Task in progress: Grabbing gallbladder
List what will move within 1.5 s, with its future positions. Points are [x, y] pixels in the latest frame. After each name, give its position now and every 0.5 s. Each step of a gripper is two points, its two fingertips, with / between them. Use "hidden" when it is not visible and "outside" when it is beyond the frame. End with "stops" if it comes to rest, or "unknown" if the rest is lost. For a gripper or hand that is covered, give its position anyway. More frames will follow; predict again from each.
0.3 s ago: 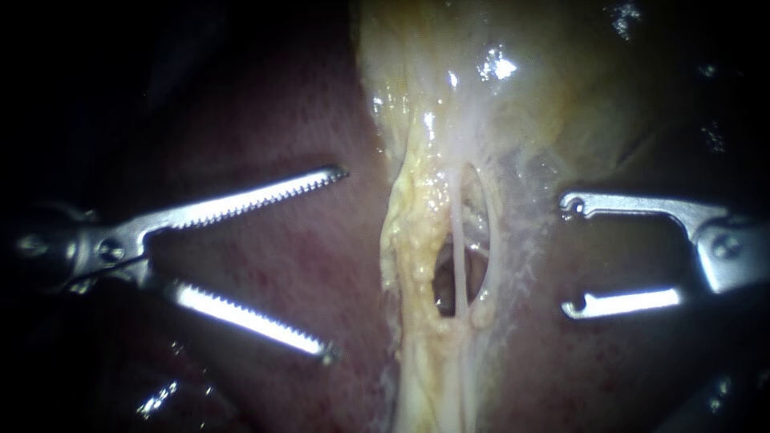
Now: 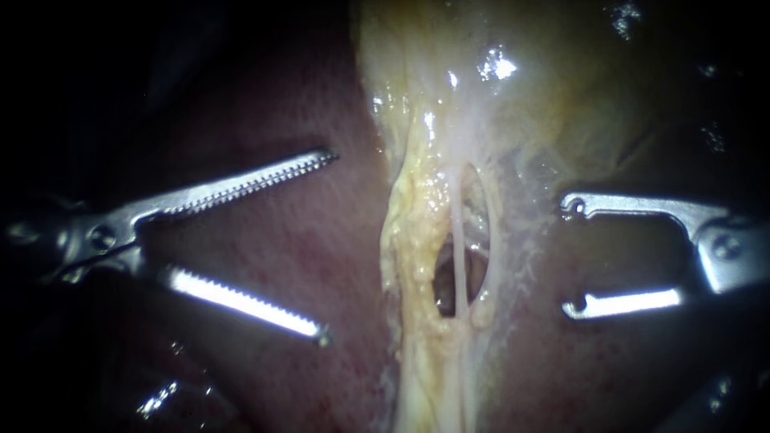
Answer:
left gripper: [336, 156]/[328, 339] [354, 169]/[356, 322] [396, 172]/[402, 284] [410, 182]/[412, 252]

